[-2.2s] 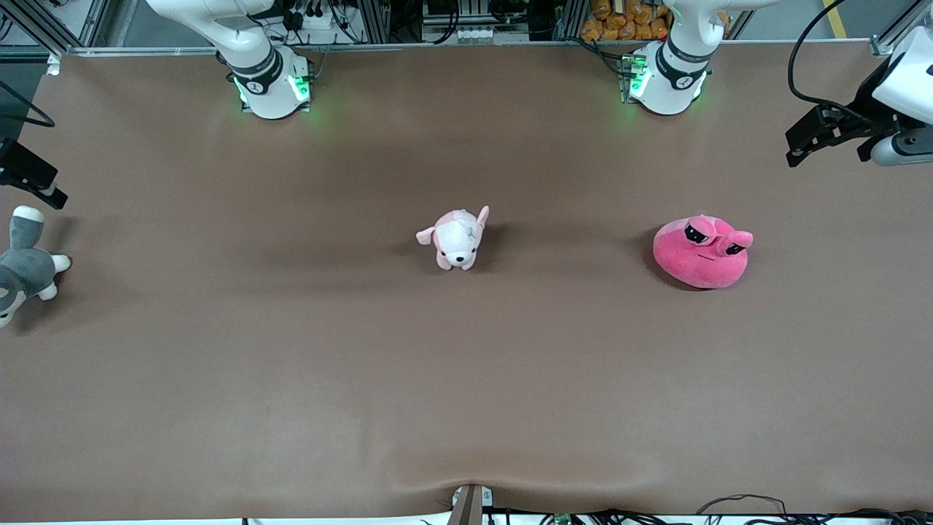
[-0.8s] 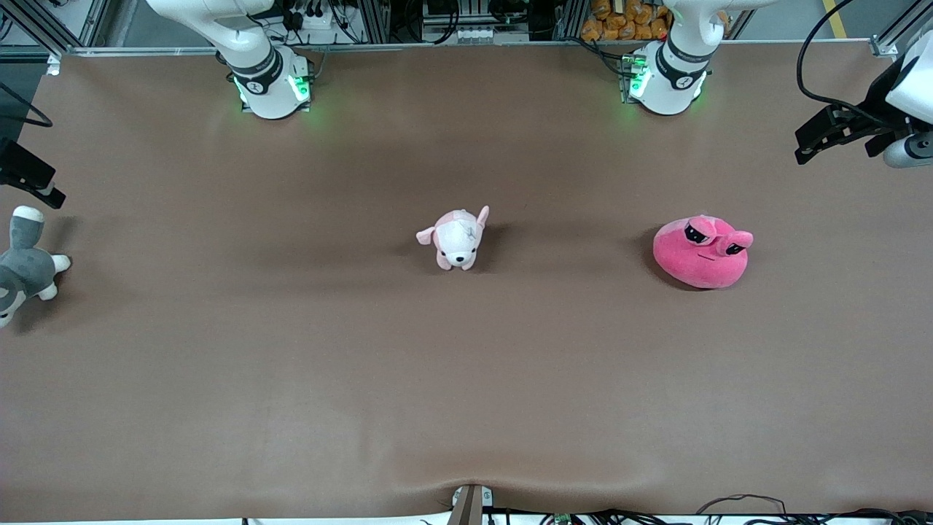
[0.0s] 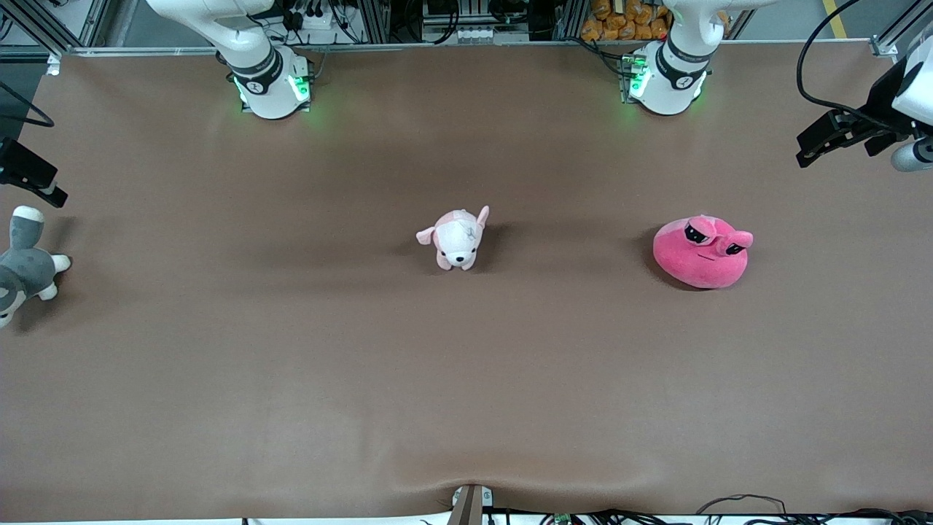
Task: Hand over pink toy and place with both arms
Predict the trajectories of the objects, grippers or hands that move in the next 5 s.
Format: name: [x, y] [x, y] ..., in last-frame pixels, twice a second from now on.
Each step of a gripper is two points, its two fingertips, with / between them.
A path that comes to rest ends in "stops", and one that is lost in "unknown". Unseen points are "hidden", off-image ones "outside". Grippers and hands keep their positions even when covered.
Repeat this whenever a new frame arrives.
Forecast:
robot's left gripper: [805, 167]/[869, 154] [807, 169]/[868, 153] [821, 186]/[878, 165] [821, 211]/[870, 182] [814, 226]/[855, 192] [805, 239]/[834, 198] [810, 244]/[841, 202] [807, 252]/[815, 206] [783, 254]/[780, 208] [765, 256]/[759, 213] [750, 258]/[743, 218]
robot's right gripper: outside/[61, 202] outside/[63, 202] outside/[65, 200] [2, 198]/[67, 199] [13, 207]/[76, 208] [16, 209]/[79, 210] [19, 212]/[82, 212] [23, 215]/[85, 216] [29, 220]/[90, 221] [27, 224]/[87, 226] [24, 241]/[82, 245]

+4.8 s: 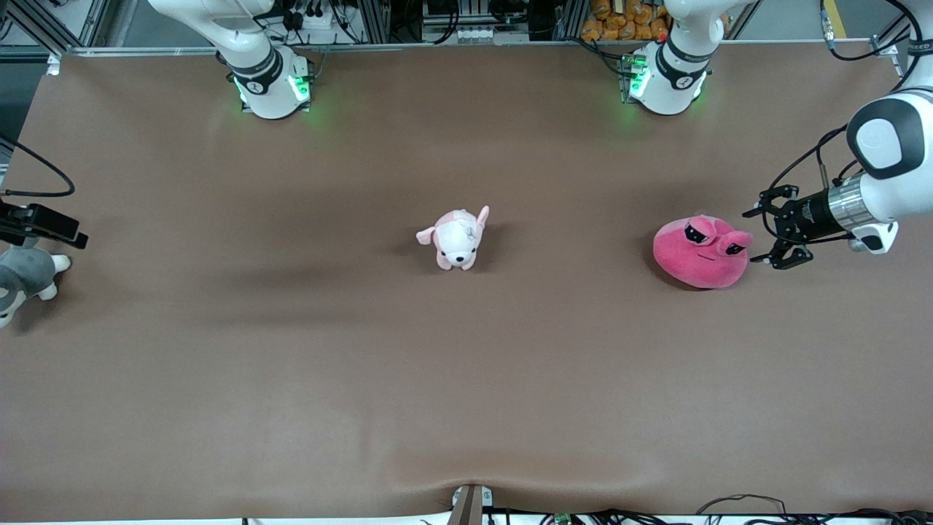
bright pink round plush toy: [703, 252] [703, 252] [703, 252] [703, 252] [700, 251] [705, 255] [649, 262] [513, 235] [431, 233] [414, 232] [415, 235]
robot's left gripper: [754, 258]/[747, 216] [745, 257]/[738, 219] [740, 256]/[735, 222] [732, 251]/[729, 228] [724, 245]/[723, 238] [729, 245]/[729, 240] [676, 246]/[674, 239] [533, 216]/[531, 209] [438, 212]/[435, 205] [411, 207]/[409, 201] [411, 207]/[408, 201]
robot's right gripper: [24, 239]/[82, 242] [39, 233]/[91, 248] [124, 208]/[155, 244] [229, 189]/[239, 240] [335, 187]/[330, 241] [344, 191]/[337, 245] [346, 190]/[339, 244] [362, 186]/[359, 239] [376, 183]/[372, 236] [392, 187]/[388, 231] [388, 209]/[386, 222]

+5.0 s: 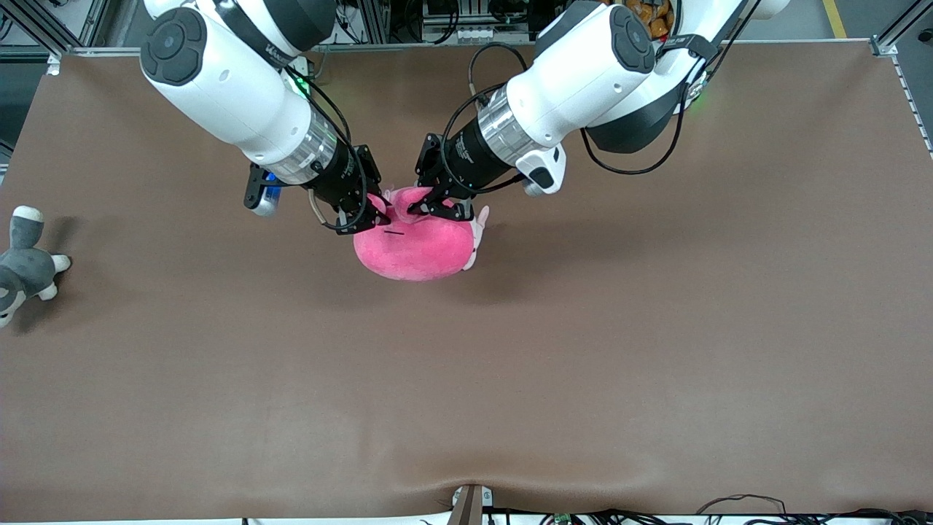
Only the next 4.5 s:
bright pink round plush toy: [415, 235] [380, 249] [255, 291] [165, 288] [200, 303] stops
robot's left gripper: [411, 207]/[408, 201] [433, 231]/[418, 192] [559, 268]/[547, 214] [657, 304]/[663, 253] [733, 269]/[769, 238] [763, 206]/[812, 189] [763, 168]/[821, 159] [775, 166]/[838, 158] [772, 167]/[832, 161] [770, 178]/[830, 171]
robot's right gripper: [387, 210]/[385, 222] [368, 224]/[366, 231] [223, 265]/[220, 273] [127, 273]/[126, 280] [167, 296]/[168, 302] [148, 282]/[154, 308] [104, 264]/[120, 304] [60, 209]/[110, 227] [15, 217]/[77, 213] [6, 198]/[68, 187]

